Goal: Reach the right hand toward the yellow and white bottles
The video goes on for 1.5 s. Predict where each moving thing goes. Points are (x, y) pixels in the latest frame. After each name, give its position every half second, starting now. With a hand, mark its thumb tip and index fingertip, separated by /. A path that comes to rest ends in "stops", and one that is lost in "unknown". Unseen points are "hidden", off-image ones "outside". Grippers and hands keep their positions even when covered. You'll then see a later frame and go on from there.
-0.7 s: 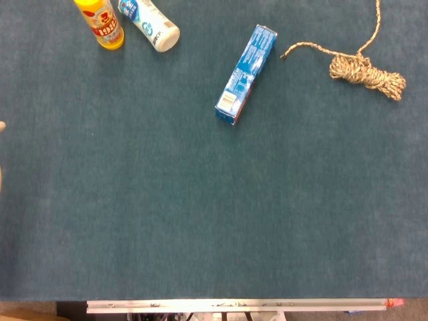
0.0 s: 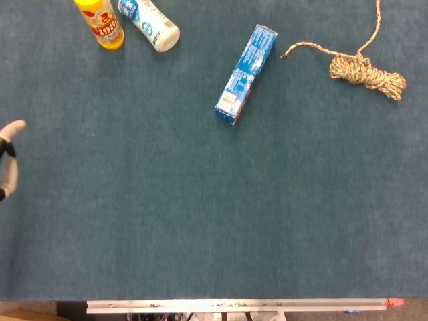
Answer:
five-fingered robot hand: (12, 159)/(23, 124) (88, 163)/(106, 120) (148, 187)/(179, 151) (155, 189)/(185, 151)

